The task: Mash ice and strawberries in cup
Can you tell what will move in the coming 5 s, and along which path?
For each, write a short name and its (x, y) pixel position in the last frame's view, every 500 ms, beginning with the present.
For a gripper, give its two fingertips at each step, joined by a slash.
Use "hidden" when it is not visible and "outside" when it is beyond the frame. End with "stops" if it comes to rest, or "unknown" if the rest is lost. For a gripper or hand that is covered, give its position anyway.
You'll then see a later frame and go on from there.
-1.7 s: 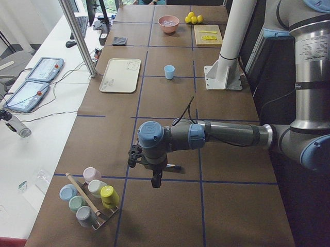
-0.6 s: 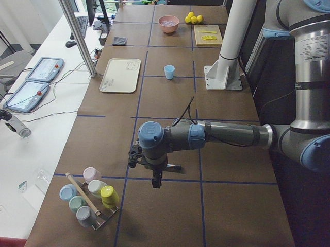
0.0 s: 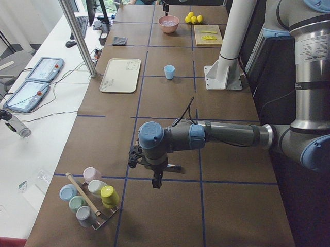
clear ice cube: (168, 24) (168, 24) (168, 24) (168, 24) (168, 23) (167, 21) (166, 20) (165, 23) (163, 27) (164, 36) (166, 48)
robot's right gripper: (169, 20)/(167, 16) (170, 27)/(168, 23) (170, 29)/(168, 25) (171, 30)/(169, 26) (171, 30)/(170, 27) (171, 29)/(170, 28) (169, 26)/(169, 25) (166, 22)/(165, 21) (165, 29)/(164, 28) (168, 40)/(167, 39) (170, 52)/(170, 50)

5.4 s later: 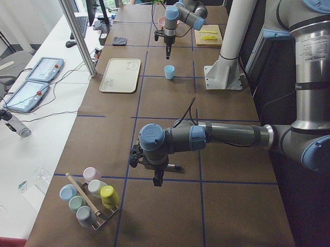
clear ice cube: (168, 59) (169, 65) hidden hidden hidden hidden hidden hidden hidden hidden hidden
robot's right gripper: (170, 62)/(170, 60) (170, 70)/(171, 68) (172, 71)/(172, 68) (172, 72)/(172, 65) (169, 67)/(170, 61) (167, 49)/(165, 43) (165, 37)/(163, 31) (169, 27)/(166, 22) (170, 24)/(168, 20) (168, 27)/(166, 23) (168, 28)/(167, 24)

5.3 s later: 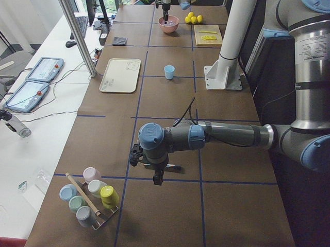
clear ice cube: (166, 24) (166, 22) (166, 20) (164, 14) (164, 17) (164, 25) (168, 45) (168, 54) (169, 61) (169, 67) hidden
robot's right gripper: (168, 29)/(167, 24) (169, 28)/(168, 26) (169, 27)/(169, 25) (167, 21)/(167, 19) (164, 17)/(164, 15) (167, 30)/(167, 29) (171, 50)/(171, 48) (171, 61)/(172, 59) (171, 68)/(172, 66) (171, 71)/(172, 68) (171, 72)/(173, 65)

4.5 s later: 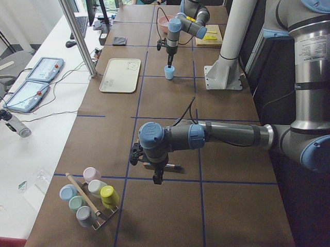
robot's right gripper: (171, 70)/(172, 68) (171, 72)/(173, 65) (168, 66)/(169, 59) (164, 48)/(163, 42) (165, 33)/(163, 27) (170, 26)/(167, 21) (172, 26)/(169, 22) (174, 28)/(171, 24) (174, 28)/(172, 25) (173, 28)/(172, 27) (172, 25)/(171, 24)

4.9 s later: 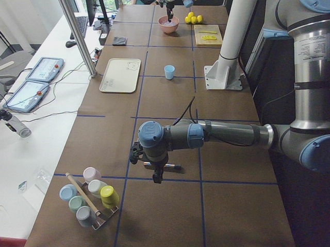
clear ice cube: (170, 21) (167, 20) (164, 20) (162, 23) (164, 39) (167, 55) hidden hidden hidden hidden hidden
robot's left gripper: (161, 179)/(164, 161) (160, 179)/(164, 160) (160, 179)/(164, 160) (160, 179)/(164, 160) (160, 178)/(164, 160) (160, 178)/(164, 160) (159, 178)/(163, 159) (159, 178)/(163, 159) (159, 177)/(163, 159) (156, 174)/(161, 156) (151, 172)/(157, 154)
robot's right gripper: (172, 27)/(172, 26) (169, 19)/(169, 18) (166, 17)/(165, 16) (164, 28)/(164, 27) (167, 45)/(167, 43) (169, 61)/(170, 59) (170, 67)/(171, 66) (170, 68)/(171, 66) (170, 69)/(172, 62) (163, 60)/(165, 53) (160, 39)/(159, 33)

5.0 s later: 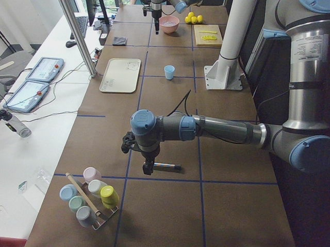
robot's left gripper: (151, 172)/(156, 153) (148, 170)/(154, 152) (147, 169)/(153, 152) (145, 167)/(152, 150) (145, 167)/(152, 150) (147, 163)/(151, 147) (151, 149)/(155, 135) (159, 141)/(161, 128) (162, 139)/(164, 127) (163, 140)/(165, 128) (163, 139)/(165, 131)
robot's right gripper: (160, 38)/(159, 32) (165, 20)/(162, 15) (173, 7)/(171, 3) (178, 5)/(177, 1) stops

